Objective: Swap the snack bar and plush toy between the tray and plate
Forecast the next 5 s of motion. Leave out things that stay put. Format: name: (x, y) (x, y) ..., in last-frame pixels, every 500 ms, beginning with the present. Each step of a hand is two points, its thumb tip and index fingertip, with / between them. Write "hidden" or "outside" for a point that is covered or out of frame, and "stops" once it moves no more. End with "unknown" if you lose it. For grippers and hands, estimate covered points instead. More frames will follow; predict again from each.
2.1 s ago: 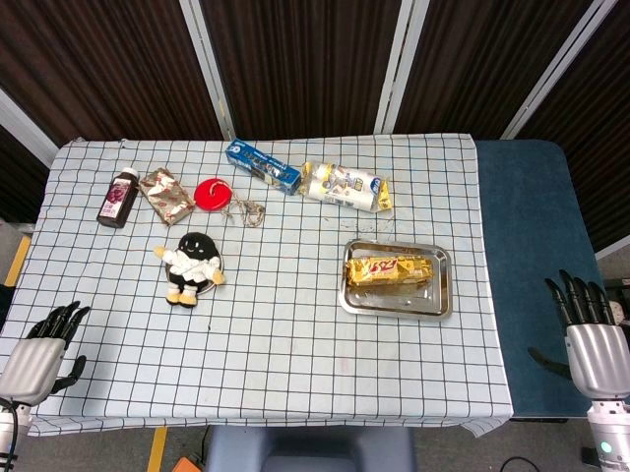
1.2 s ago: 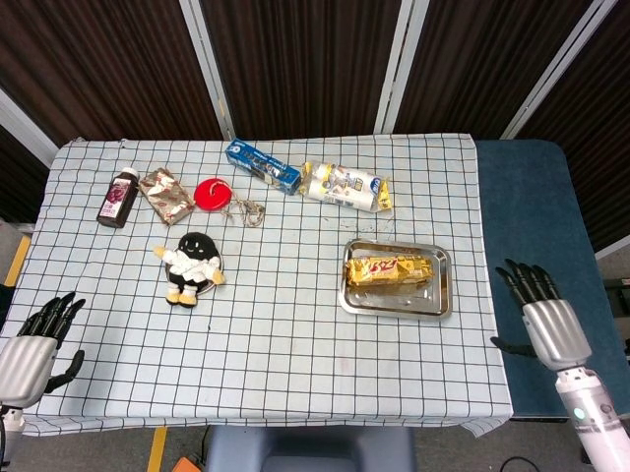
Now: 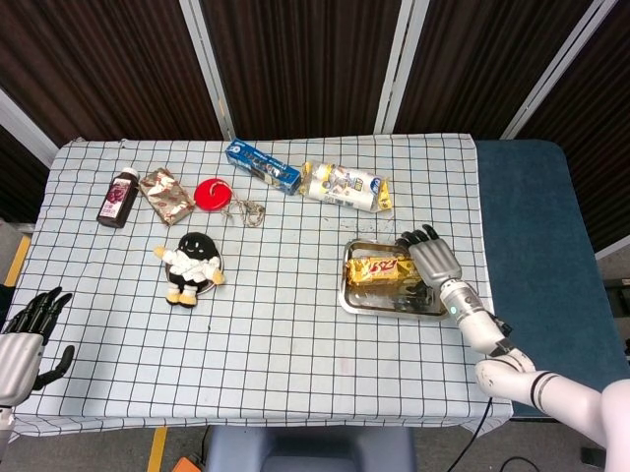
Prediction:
gold-wrapped snack bar: (389, 270) (389, 269) (378, 267) (328, 275) (298, 271) (289, 273) stops
left robot hand: (71, 347)/(71, 295) (68, 346)/(66, 294) (68, 345)/(67, 293) (69, 346)/(68, 293) (59, 343)/(55, 290) (50, 341)/(43, 287) (58, 342)/(54, 289) (80, 338)/(81, 287) (125, 316)/(129, 266) (179, 299)/(184, 250) (191, 290)/(193, 244)
right robot hand: (408, 289)/(397, 242) (401, 282)/(394, 243) (390, 283)/(385, 245) (347, 288)/(338, 250) (311, 289)/(299, 243) (306, 295)/(285, 239) (352, 300)/(332, 242) (502, 305)/(499, 240) (529, 321)/(538, 256) (528, 329)/(538, 264) (528, 330)/(538, 265)

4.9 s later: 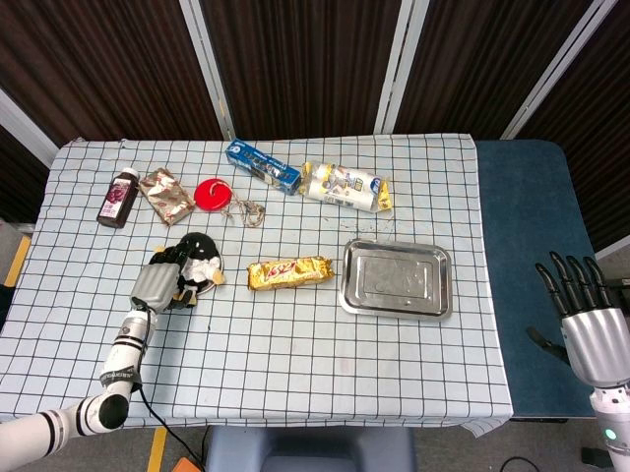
black and white plush toy: (191, 268) (187, 264) (188, 258) (192, 260) (212, 291) (249, 324) (272, 327) (280, 329) (283, 337) (280, 342) (280, 342)
left robot hand: (190, 293)/(194, 244) (194, 278)/(189, 244) (194, 269)/(185, 242) (195, 275)/(185, 247) (208, 312)/(206, 279) (242, 344)/(244, 311) (267, 345)/(270, 313) (270, 349)/(277, 311) (254, 342)/(268, 296) (243, 315)/(256, 270) (266, 308)/(281, 263)
right robot hand: (528, 329)/(537, 265) (530, 330)/(540, 265) (531, 330)/(543, 265) (532, 329)/(547, 265) (534, 328)/(552, 263) (533, 328)/(554, 262) (532, 331)/(553, 264) (533, 330)/(555, 264) (534, 331)/(555, 264) (530, 333)/(550, 267) (525, 340)/(543, 274)

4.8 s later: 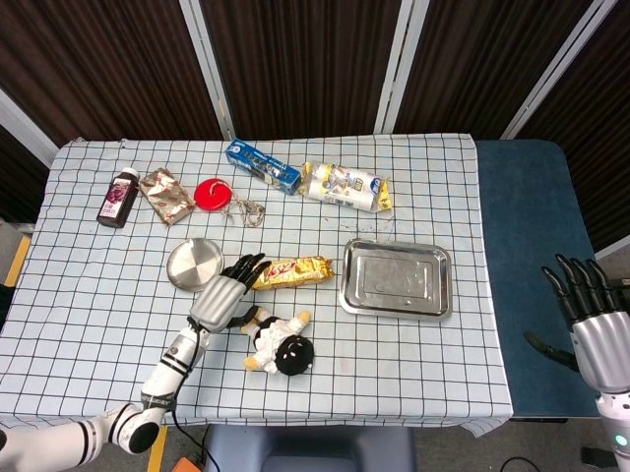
gold-wrapped snack bar: (289, 273) (289, 273) (289, 273) (287, 275) (287, 278) (259, 258) (225, 255) (209, 257) stops
left robot hand: (256, 309)/(270, 263) (280, 307)/(297, 264) (297, 302)/(315, 263) (299, 294)/(312, 262) (300, 290)/(308, 262) (271, 269)/(278, 240) (237, 264)/(243, 236) (223, 266)/(228, 237) (218, 265)/(225, 229) (198, 269)/(208, 227) (135, 295)/(144, 249)
right robot hand: (526, 334)/(543, 268) (524, 348)/(543, 283) (525, 356)/(544, 291) (526, 355)/(547, 289) (527, 353)/(549, 288) (525, 352)/(546, 287) (523, 350)/(544, 286) (524, 350)/(544, 286) (524, 350)/(543, 286) (522, 350)/(538, 286) (478, 348)/(476, 282)

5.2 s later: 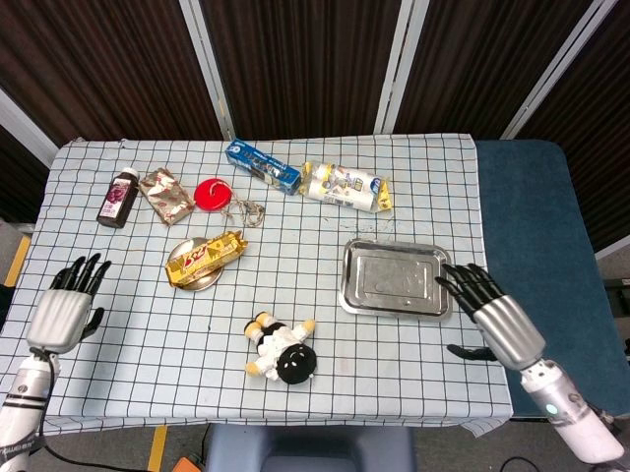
black and white plush toy: (282, 349) (282, 349) (282, 350) (282, 353) (283, 338) (333, 276) (393, 262) (402, 281) (408, 279) stops
left robot hand: (101, 310)/(109, 263) (68, 335)/(71, 286) (67, 337)/(70, 289) (66, 336)/(69, 290) (68, 337)/(71, 291) (75, 339)/(80, 294) (80, 341)/(85, 296) (81, 342)/(88, 298) (80, 342)/(88, 298) (78, 338)/(83, 294) (77, 339)/(82, 294)
right robot hand: (449, 347)/(437, 279) (350, 333)/(328, 266) (315, 347)/(282, 304) (297, 352)/(265, 325) (301, 340)/(268, 317) (348, 288)/(324, 255) (409, 277)/(385, 242) (421, 295)/(395, 255) (445, 309)/(434, 243) (529, 314)/(544, 248) (550, 331)/(565, 263)

